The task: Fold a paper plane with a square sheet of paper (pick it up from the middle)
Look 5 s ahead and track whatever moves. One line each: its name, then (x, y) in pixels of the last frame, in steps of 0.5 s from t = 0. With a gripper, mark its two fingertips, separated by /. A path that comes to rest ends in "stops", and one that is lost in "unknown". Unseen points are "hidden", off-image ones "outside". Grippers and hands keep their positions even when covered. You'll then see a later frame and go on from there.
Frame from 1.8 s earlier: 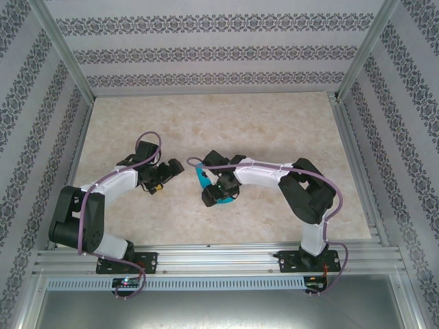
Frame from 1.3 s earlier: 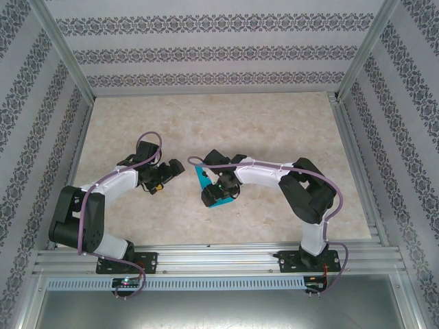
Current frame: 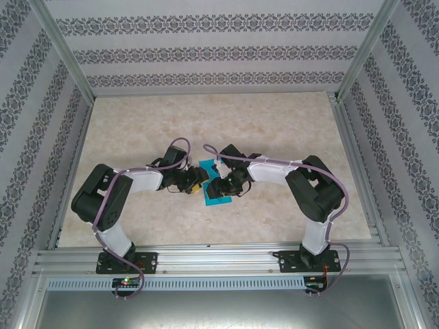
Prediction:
turquoise folded paper sheet: (215, 181) (215, 181) (215, 181) (215, 181) (215, 179) (211, 175) (206, 169) (204, 161) (205, 170) (206, 179) (206, 181)
robot's left gripper: (201, 186)/(209, 180) (204, 184)/(209, 180) (208, 182)/(211, 180) (210, 180)/(211, 180) (213, 173)/(213, 173) (209, 172)/(209, 171) (205, 163)/(206, 163) (200, 157)/(200, 157) (204, 179)/(205, 179) (202, 178)/(203, 178) (200, 181)/(207, 180)
robot's right gripper: (210, 198)/(221, 196) (210, 198)/(221, 196) (209, 197)/(221, 196) (217, 178)/(223, 179) (221, 170)/(223, 170) (226, 155)/(229, 156) (227, 158)/(230, 159) (227, 157)/(231, 158) (221, 166)/(224, 167) (212, 176)/(214, 177) (213, 179)/(215, 180)

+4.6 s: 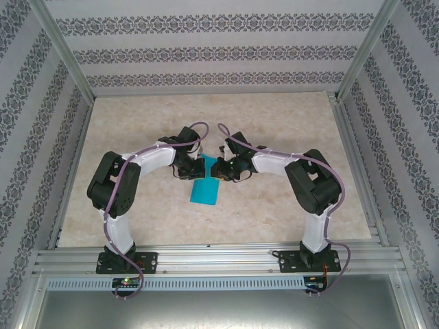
robot's left gripper: (202, 178)/(203, 178) (200, 184)/(207, 182) (202, 192)/(207, 191) (209, 185)/(215, 182) (209, 184)/(217, 180) (214, 179)/(221, 175) (214, 179)/(223, 174) (214, 179)/(222, 174) (214, 179)/(222, 175) (214, 179)/(221, 175) (202, 175)/(209, 170)
robot's right gripper: (212, 176)/(214, 177) (213, 180)/(215, 180) (213, 179)/(216, 180) (214, 178)/(217, 179) (217, 171)/(221, 172) (219, 175)/(222, 176) (223, 172)/(228, 175) (225, 170)/(231, 174) (225, 174)/(229, 177) (224, 177)/(225, 178) (218, 179)/(218, 179)

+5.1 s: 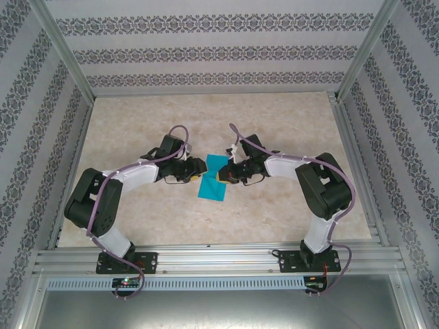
robot's left gripper: (200, 175)/(207, 171) (211, 180)/(214, 178) (215, 180)/(217, 178) (219, 176)/(221, 174) (220, 177)/(222, 176) (219, 178)/(221, 177) (219, 179)/(221, 178) (219, 181)/(220, 180) (217, 182)/(219, 182) stops
robot's right gripper: (217, 180)/(217, 180) (223, 179)/(223, 179) (225, 178)/(225, 178) (225, 177)/(225, 177) (225, 178)/(225, 178) (225, 178)/(225, 178) (225, 178)/(225, 178) (225, 178)/(225, 178) (225, 178)/(225, 178) (225, 178)/(225, 178) (226, 173)/(229, 174)

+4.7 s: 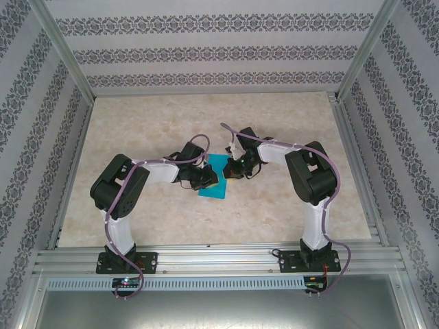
robot's left gripper: (216, 184)/(218, 183) (216, 184)/(217, 184) (216, 184)/(217, 184) (215, 184)/(218, 182) (213, 183)/(215, 181) (200, 176)/(202, 174) (209, 173)/(210, 172) (210, 179)/(210, 178) (201, 173)/(201, 172) (212, 180)/(212, 180) (212, 181)/(213, 181)
robot's right gripper: (225, 178)/(225, 178) (229, 166)/(230, 166) (223, 181)/(223, 181) (224, 182)/(224, 182) (224, 182)/(224, 182) (225, 183)/(225, 183) (224, 183)/(224, 183) (224, 183)/(224, 183) (224, 183)/(224, 183) (224, 183)/(224, 183) (222, 178)/(222, 178)

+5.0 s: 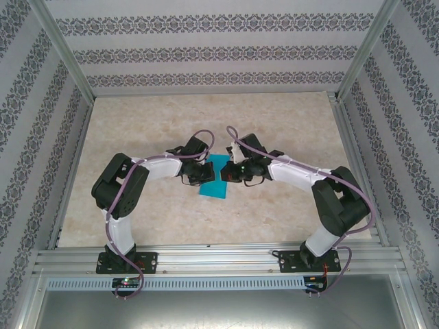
robot's right gripper: (221, 178)/(221, 178) (219, 188)/(219, 188) (222, 192)/(222, 192) (223, 194)/(223, 194) (231, 202)/(231, 202) (220, 188)/(220, 188) (217, 187)/(217, 187) (218, 188)/(218, 188) (225, 197)/(225, 197) (230, 190)/(230, 190) (223, 194)/(223, 194)

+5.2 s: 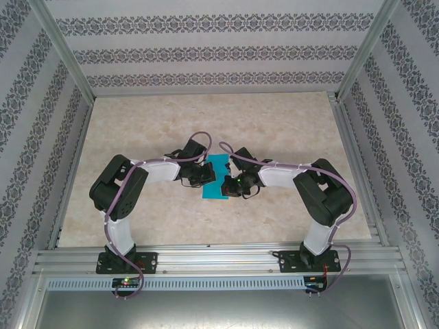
robot's left gripper: (214, 180)/(214, 180) (216, 186)/(219, 185) (204, 177)/(205, 177) (200, 171)/(205, 169) (195, 181)/(208, 173) (187, 177)/(206, 167) (188, 178)/(207, 168) (196, 179)/(214, 168) (205, 182)/(217, 174) (210, 180)/(218, 174) (212, 178)/(217, 174)
robot's right gripper: (224, 194)/(224, 194) (223, 195)/(223, 195) (223, 194)/(223, 194) (220, 190)/(223, 191) (227, 171)/(234, 173) (223, 174)/(228, 175) (220, 175)/(225, 177) (222, 178)/(224, 178) (224, 175)/(225, 175) stops

